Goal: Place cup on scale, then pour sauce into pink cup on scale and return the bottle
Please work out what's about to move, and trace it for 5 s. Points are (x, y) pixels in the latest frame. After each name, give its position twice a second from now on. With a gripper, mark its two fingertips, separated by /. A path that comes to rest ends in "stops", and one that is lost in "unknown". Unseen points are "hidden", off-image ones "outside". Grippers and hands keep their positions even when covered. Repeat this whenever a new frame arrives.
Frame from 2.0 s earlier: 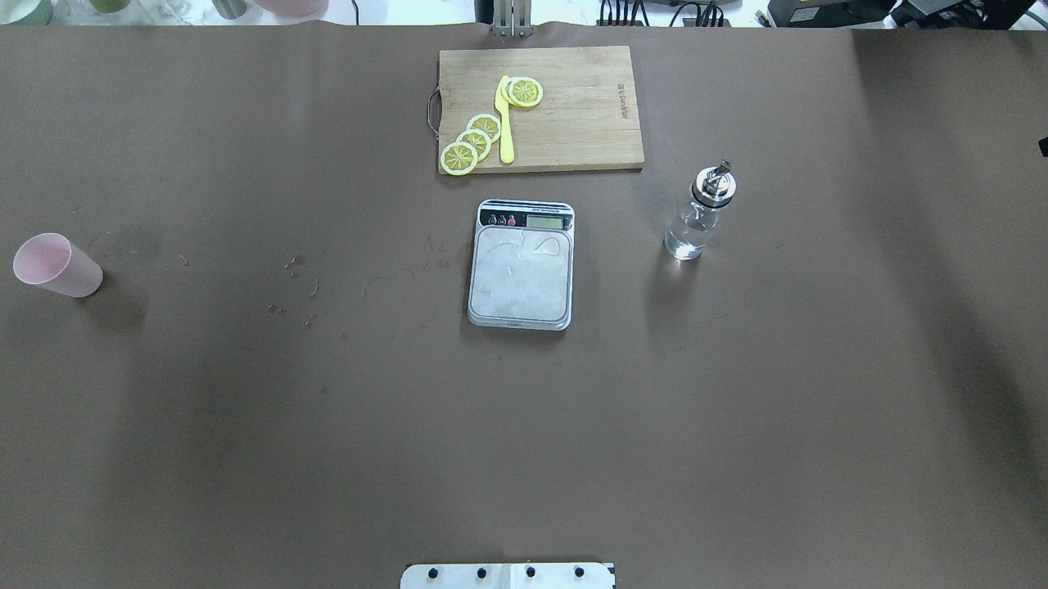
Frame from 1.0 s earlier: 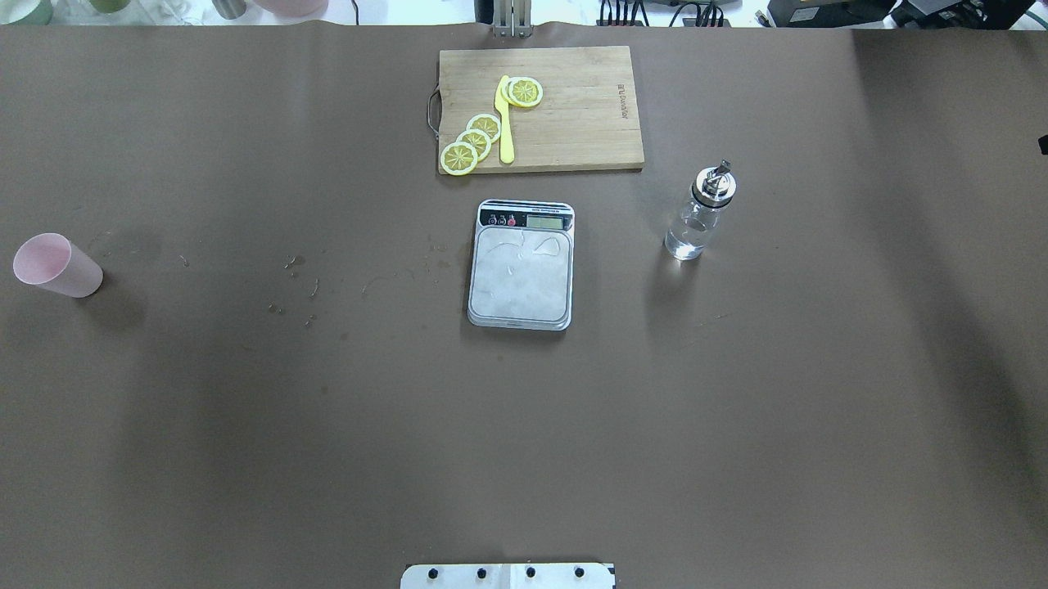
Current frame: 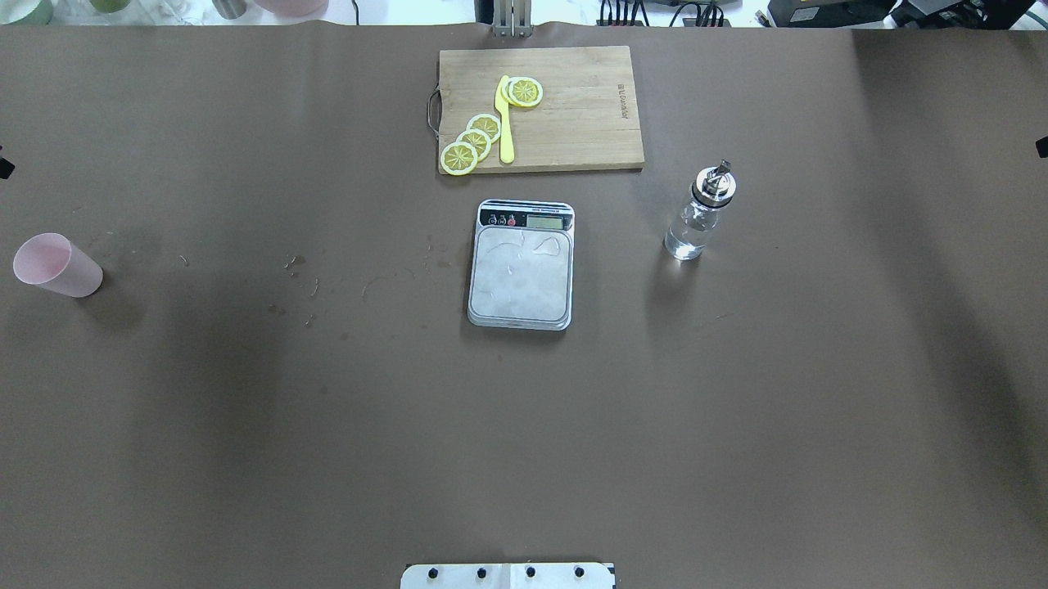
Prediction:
pink plastic cup: (57, 265) (57, 265) (57, 265) (57, 265) (57, 265) (57, 265) (60, 264) (91, 237) (169, 210) (294, 229) (414, 247)
robot's left gripper: outside/(7, 172) outside/(11, 188) outside/(14, 216) (1, 222)/(50, 239) (1, 234)/(47, 250) (9, 240)/(51, 254) (35, 251)/(42, 253) (61, 234)/(63, 235) (129, 182)/(131, 182) (276, 202)/(278, 202) (386, 242)/(387, 242)
robot's right gripper: (1039, 152)/outside (1039, 154)/outside (1039, 155)/outside (1039, 157)/outside (1038, 157)/outside (1037, 157)/outside (1034, 159)/outside (1033, 160)/outside (1032, 163)/outside (1024, 167)/outside (991, 189)/(1044, 172)

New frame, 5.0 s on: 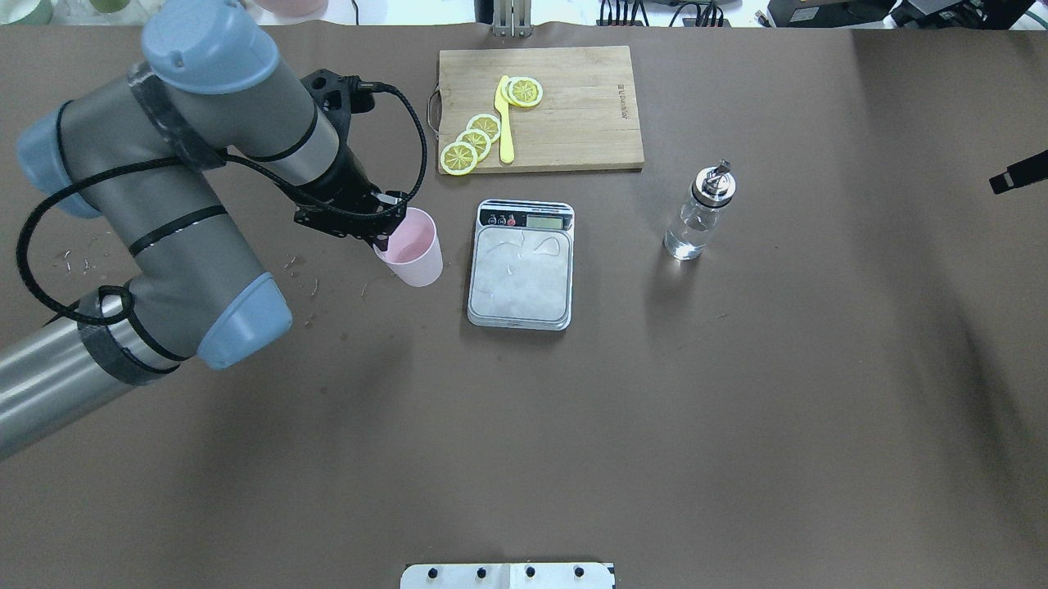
pink plastic cup: (409, 247) (465, 244) (487, 236) (504, 241) (522, 250) stops
robot's left gripper: (380, 241)/(382, 241) (439, 239)/(441, 239) (458, 229)/(460, 229) (475, 234)/(477, 234) (493, 244)/(495, 244) (496, 244)/(498, 244) (495, 244)/(496, 244) (478, 243)/(513, 241) (470, 240)/(522, 236) (459, 226)/(522, 222) (382, 187)/(447, 185)
robot's right gripper: (994, 186)/outside (936, 208)/(979, 181) (864, 198)/(902, 166) (802, 203)/(837, 168) (775, 207)/(809, 169) (759, 210)/(794, 171) (750, 219)/(784, 179) (749, 226)/(783, 186) (742, 233)/(776, 193) (740, 247)/(773, 206) (725, 258)/(757, 217)

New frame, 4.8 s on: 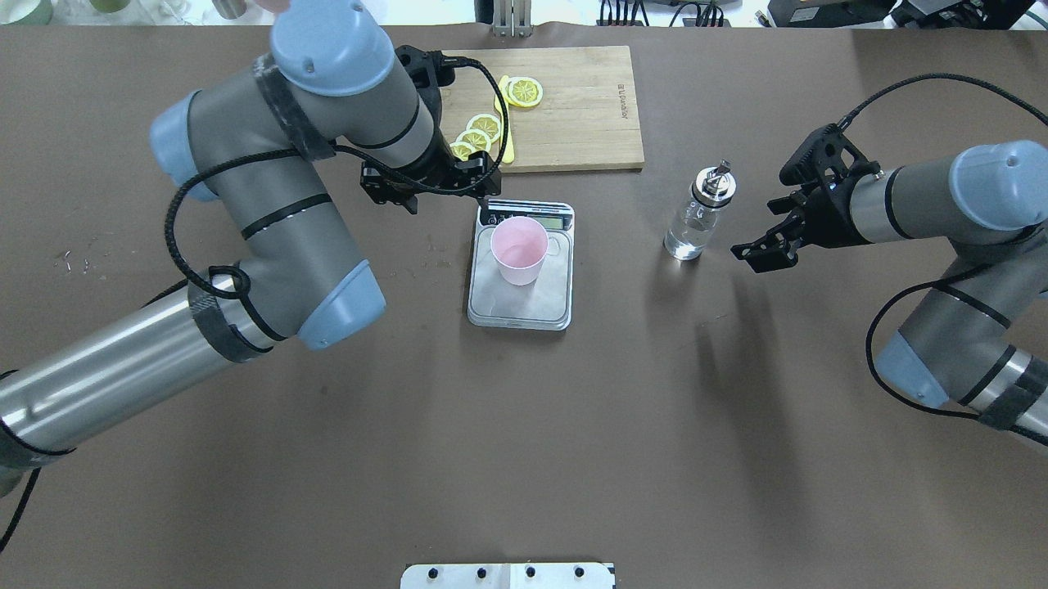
robot's left gripper: (418, 204)/(482, 200) (322, 160)/(386, 161) (245, 132)/(309, 140) (191, 112)/(256, 124) (164, 116)/(229, 131) (157, 115)/(223, 130) (157, 114)/(222, 129) (156, 114)/(222, 129) (154, 114)/(220, 129) (109, 114)/(175, 134) (45, 110)/(111, 133)
robot's right gripper: (733, 253)/(766, 212) (712, 266)/(745, 226) (704, 263)/(736, 222) (699, 255)/(732, 214) (699, 250)/(734, 210) (694, 252)/(728, 212) (682, 248)/(717, 208) (676, 244)/(712, 205) (673, 238)/(704, 206) (670, 232)/(698, 208) (667, 229)/(696, 208)

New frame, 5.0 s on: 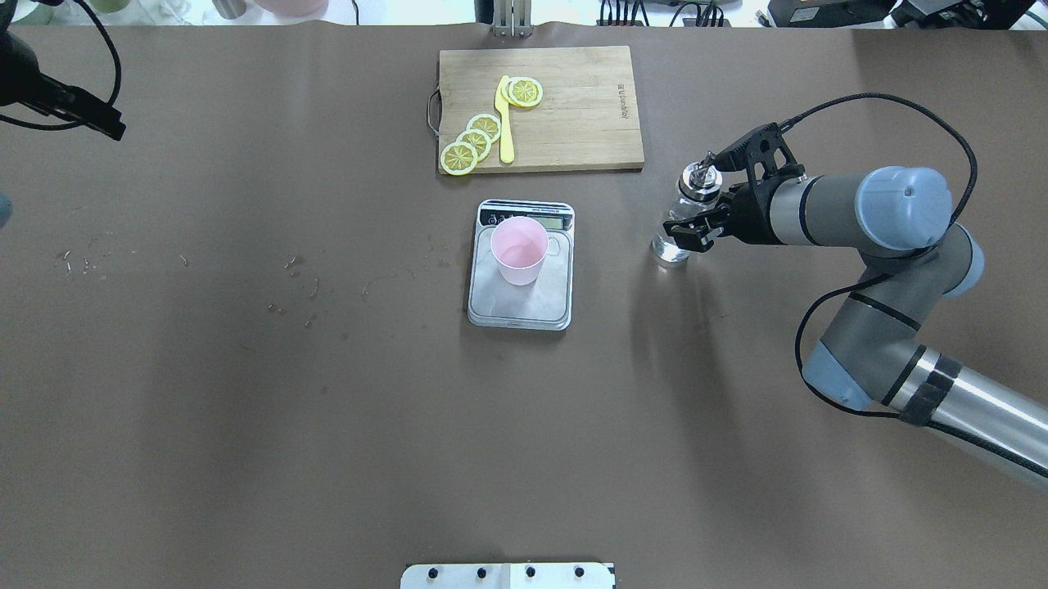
clear glass bottle with metal spout: (684, 214) (687, 206) (684, 198) (677, 194) (670, 195) hidden hidden hidden (628, 171) (629, 177) (629, 183)
robot's left gripper: (51, 109)/(117, 133) outside/(46, 162) outside outside outside outside outside outside outside outside outside
robot's right gripper: (667, 229)/(695, 208) (669, 225)/(700, 203) (665, 215)/(698, 189) (657, 217)/(692, 188) (653, 220)/(687, 185) (639, 225)/(670, 186) (615, 214)/(643, 174) (611, 196)/(636, 154) (617, 191)/(639, 149) (618, 204)/(637, 162) (621, 211)/(638, 168)

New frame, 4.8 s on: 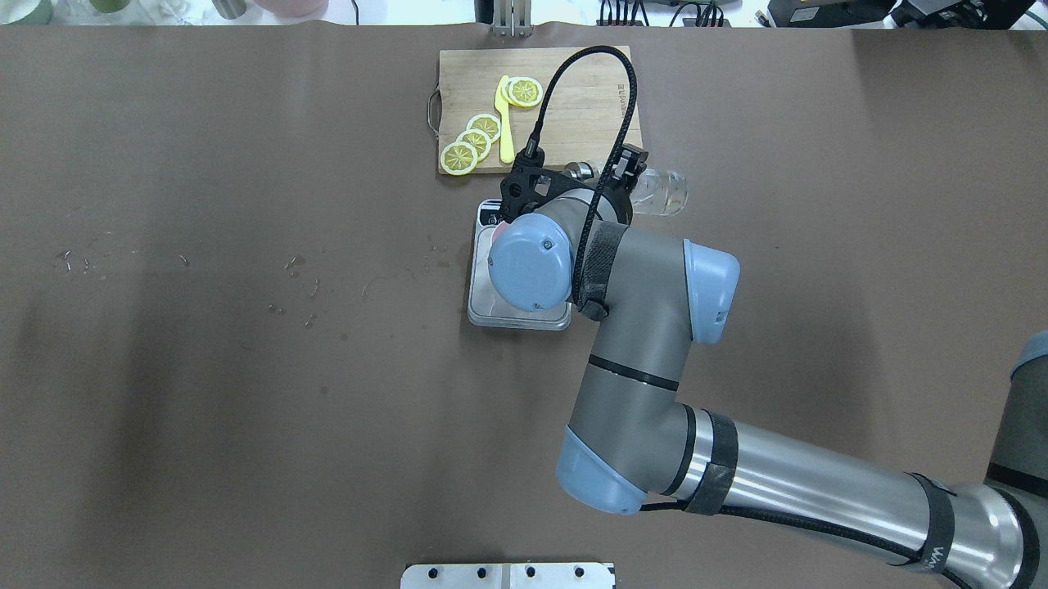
clear glass bottle with metal spout: (627, 185) (633, 179) (639, 173) (644, 168) (642, 169) (638, 168) (637, 167) (640, 162) (643, 157) stops
robot's right gripper: (619, 211)/(636, 169) (625, 206)/(641, 163) (634, 195)/(648, 152) (638, 190)/(650, 147) (636, 192)/(645, 150) (636, 192)/(642, 149) (635, 190)/(639, 148) (639, 186)/(641, 144) (643, 180)/(644, 138) stops

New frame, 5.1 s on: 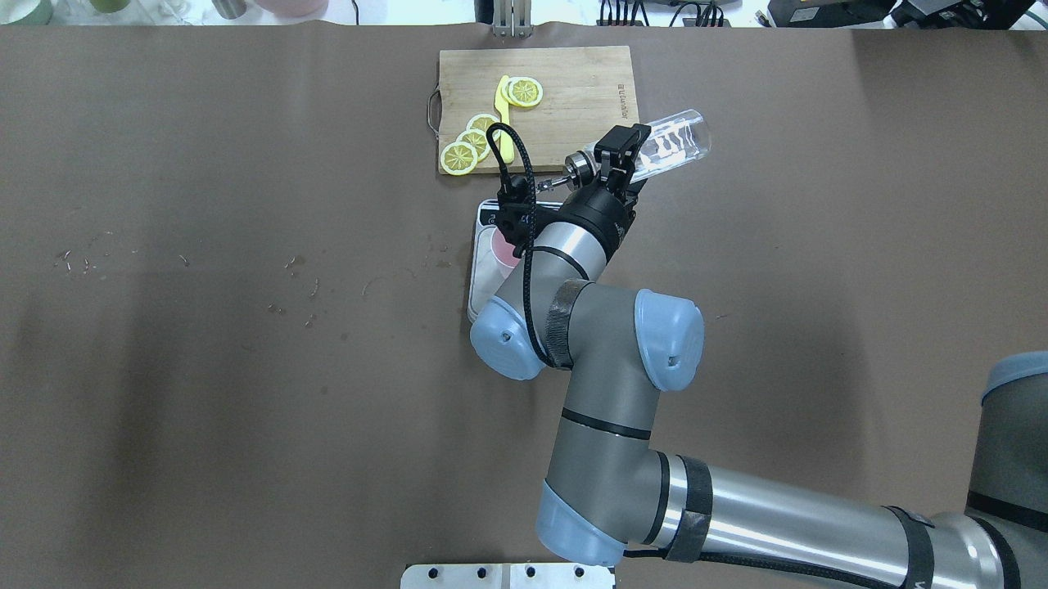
clear glass bottle with metal spout: (642, 151) (654, 135) (681, 117) (746, 105) (801, 114) (823, 132) (844, 150) (838, 166) (802, 166) (784, 160) (776, 167)
robot's right gripper: (640, 174)/(642, 132) (627, 165)/(643, 123) (658, 141)/(689, 104) (729, 126)/(767, 99) (782, 135)/(819, 116) (796, 145)/(832, 128) (820, 163)/(855, 149) (816, 181)/(851, 167) (772, 177)/(807, 162) (761, 174)/(796, 159) (751, 182)/(786, 167)

